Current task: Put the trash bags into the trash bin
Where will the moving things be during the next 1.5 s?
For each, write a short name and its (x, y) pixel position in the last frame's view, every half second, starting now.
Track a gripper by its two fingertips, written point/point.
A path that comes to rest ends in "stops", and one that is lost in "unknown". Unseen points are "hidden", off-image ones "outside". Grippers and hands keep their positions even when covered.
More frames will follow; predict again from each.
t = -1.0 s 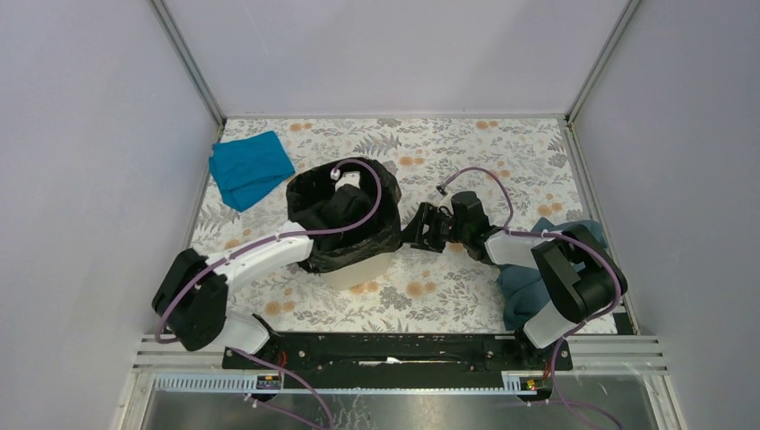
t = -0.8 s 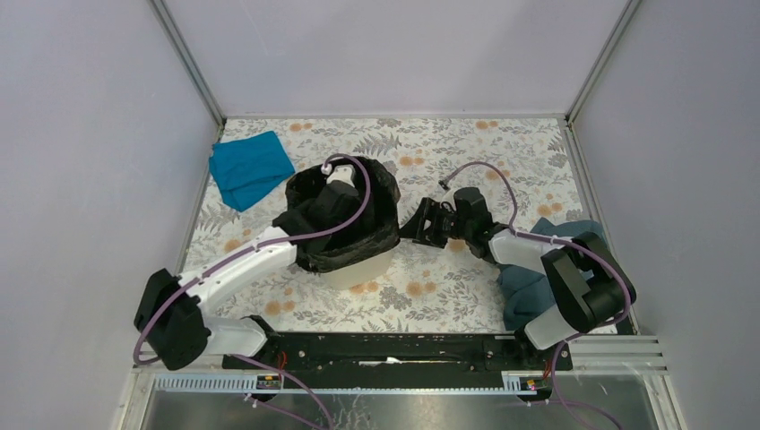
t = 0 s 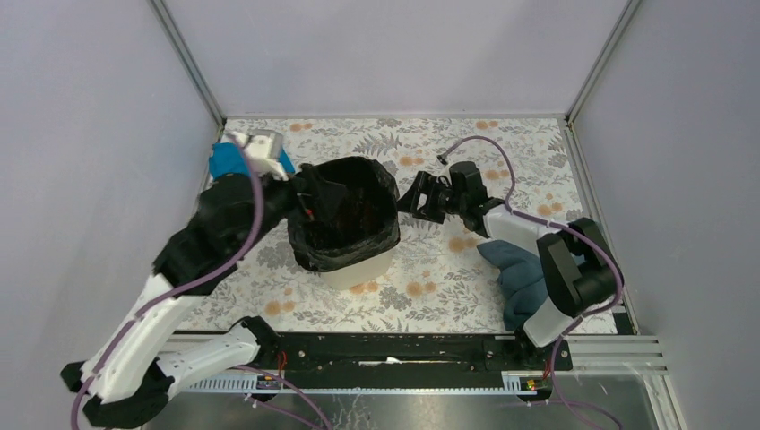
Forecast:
cream trash bin with black liner: (344, 222) (322, 230) (308, 237) (294, 246)
robot's left gripper: (308, 181)/(344, 186) (284, 177)/(320, 185) (286, 182)/(321, 190) (285, 183)/(319, 190)
robot's right gripper: (394, 207)/(412, 214) (358, 218)/(375, 230) (348, 229)/(366, 241) (360, 238)/(386, 241)

